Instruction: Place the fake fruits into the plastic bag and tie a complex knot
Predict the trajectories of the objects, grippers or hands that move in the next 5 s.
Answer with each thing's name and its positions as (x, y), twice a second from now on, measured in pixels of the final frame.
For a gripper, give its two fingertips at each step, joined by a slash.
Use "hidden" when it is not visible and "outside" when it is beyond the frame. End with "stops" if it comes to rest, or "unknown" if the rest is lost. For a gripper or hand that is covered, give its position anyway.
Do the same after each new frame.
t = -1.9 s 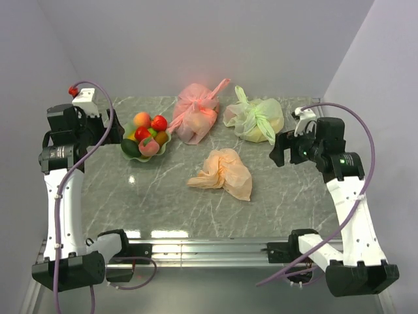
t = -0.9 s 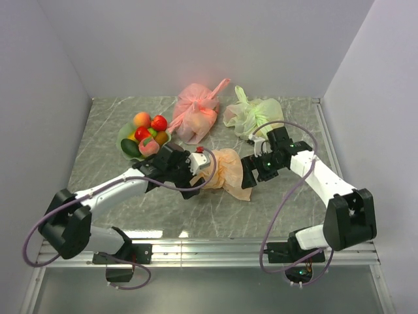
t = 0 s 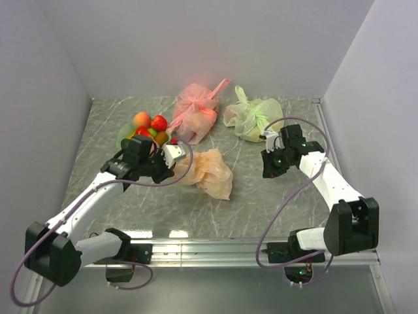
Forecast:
orange plastic bag: (207, 173) (210, 168) (211, 167) (220, 161) (217, 177) (216, 182) (216, 182) (216, 179) (220, 173) stops
robot's left gripper: (174, 175)/(174, 175) (187, 179)/(187, 179) (190, 179)/(190, 179) (169, 168)/(169, 168) (158, 186)/(160, 191) (161, 166)/(169, 183) (178, 174)/(185, 185) (186, 179)/(188, 182) (172, 172)/(172, 172) (167, 168)/(167, 168) (181, 154)/(182, 154)
robot's right gripper: (263, 177)/(265, 176) (239, 186)/(252, 180) (230, 182)/(239, 179) (261, 167)/(261, 167) (269, 196)/(277, 186) (266, 177)/(278, 164) (232, 146)/(245, 146) (212, 152)/(225, 153) (234, 148)/(234, 148) (244, 148)/(247, 148) (238, 140)/(250, 123)

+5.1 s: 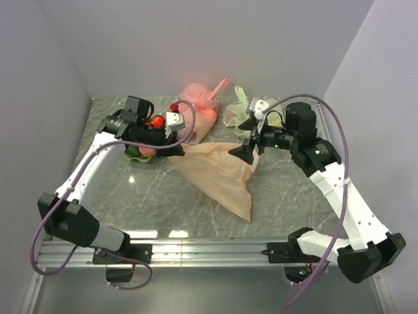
orange plastic bag: (221, 174) (227, 179) (227, 181) (227, 178) (235, 169) (244, 156) (239, 146) (236, 172) (246, 172) (241, 170) (226, 183)
robot's left gripper: (185, 153)/(185, 154) (195, 156)/(195, 158) (176, 141)/(179, 159) (168, 126)/(174, 148) (189, 157)/(188, 163) (185, 188)/(185, 188) (179, 141)/(188, 168) (190, 133)/(199, 153) (195, 173)/(207, 188) (199, 161)/(212, 174) (209, 166)/(209, 167)
robot's right gripper: (228, 150)/(238, 127) (209, 162)/(214, 141) (209, 151)/(209, 151) (213, 149)/(213, 149) (217, 144)/(217, 144) (254, 111)/(254, 111) (243, 116)/(243, 116) (235, 140)/(235, 140) (235, 132)/(235, 132) (227, 133)/(227, 133) (222, 138)/(222, 138)

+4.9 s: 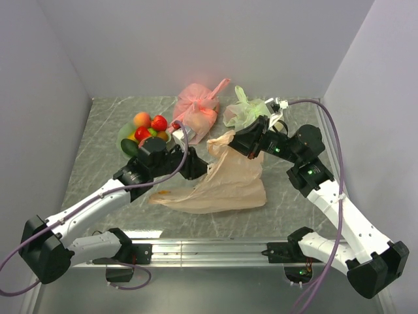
orange plastic bag: (225, 183) (230, 184) (223, 179) (223, 182) (222, 193) (220, 179) (211, 175) (208, 165) (212, 156) (216, 155) (226, 162)
robot's left gripper: (208, 164)/(212, 168) (193, 158)/(202, 168) (214, 157)/(226, 173) (212, 150)/(217, 153) (208, 160)/(220, 176) (209, 153)/(224, 167) (216, 154)/(216, 154) (204, 143)/(204, 143) (207, 139)/(207, 139) (189, 142)/(189, 142) (184, 154)/(184, 154)
robot's right gripper: (222, 138)/(222, 138) (230, 136)/(230, 136) (223, 141)/(223, 141) (219, 147)/(219, 147) (219, 139)/(219, 139) (215, 141)/(215, 141) (215, 139)/(215, 139) (224, 133)/(239, 127) (207, 142)/(225, 140) (250, 153)/(250, 153) (255, 162)/(257, 160)

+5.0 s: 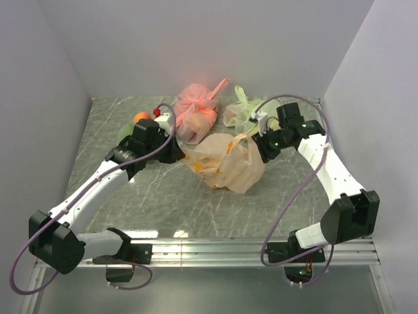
orange plastic bag: (227, 162) (234, 169) (226, 175) (232, 185) (229, 192) (223, 192) (215, 185) (202, 178) (202, 173) (203, 162) (208, 175)
robot's left gripper: (184, 155)/(184, 155) (193, 160)/(193, 160) (186, 155)/(186, 155) (191, 157)/(191, 157) (200, 153)/(200, 153) (196, 149)/(196, 149) (187, 148)/(191, 147) (169, 163)/(186, 165) (182, 177)/(182, 177) (187, 162)/(187, 162) (193, 166)/(193, 166)
robot's right gripper: (254, 160)/(258, 156) (228, 121)/(236, 107) (247, 224)/(245, 215) (252, 204)/(251, 184) (222, 189)/(228, 162) (208, 195)/(215, 171) (220, 159)/(220, 159) (213, 166)/(213, 166) (230, 157)/(230, 157) (239, 134)/(254, 130) (223, 129)/(232, 103)

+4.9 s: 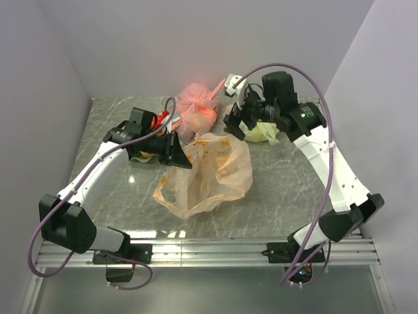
orange plastic bag: (208, 175) (206, 175) (212, 176) (224, 158) (231, 147) (234, 144) (234, 145) (232, 145) (230, 153) (223, 148) (221, 151)
pink fake peach: (149, 147) (149, 147) (149, 147) (149, 147) (149, 147) (148, 148) (146, 150) (149, 134) (211, 141) hidden (232, 167)
robot's left gripper: (192, 166)/(192, 166) (197, 164)/(197, 164) (197, 163)/(197, 163) (153, 108)/(169, 109) (132, 136)/(153, 135) (138, 149)/(159, 149) (139, 152)/(159, 152) (147, 135)/(163, 136) (216, 129)/(227, 139) (218, 138)/(232, 149) (125, 114)/(146, 111)
robot's right gripper: (224, 130)/(235, 107) (214, 160)/(211, 135) (218, 159)/(218, 159) (252, 167)/(252, 167) (252, 162)/(252, 162) (252, 161)/(252, 161) (252, 161)/(252, 161) (251, 162)/(251, 162) (247, 162)/(247, 162) stops

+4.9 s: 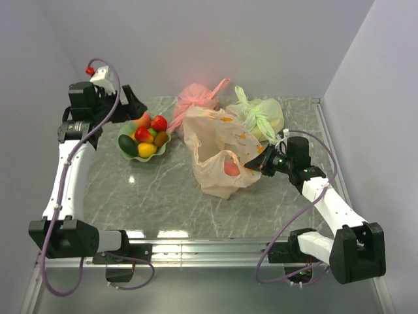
orange plastic bag: (221, 151) (220, 153) (219, 153) (219, 154) (219, 155) (222, 159) (224, 160) (225, 159) (225, 162) (222, 162) (221, 164)
dark green fake avocado: (128, 145) (128, 145) (130, 144) (134, 135) (139, 125) (204, 131) (223, 142) (220, 156) hidden hidden hidden
robot's left gripper: (126, 110)/(147, 107) (111, 142)/(132, 136) (114, 145)/(133, 140) (118, 144)/(131, 141) (133, 121)/(147, 120) (210, 119)/(217, 132) (226, 133)/(231, 147) (221, 140)/(225, 153) (216, 162)/(217, 181) (214, 188)/(214, 188) (209, 190)/(209, 190)
robot's right gripper: (245, 165)/(245, 165) (246, 165)/(246, 165) (246, 165)/(246, 165) (246, 165)/(246, 165) (245, 166)/(245, 166) (243, 165)/(243, 165) (242, 166)/(242, 166) (241, 166)/(241, 166) (241, 165)/(241, 165) (237, 155)/(250, 160) (210, 141)/(225, 130)

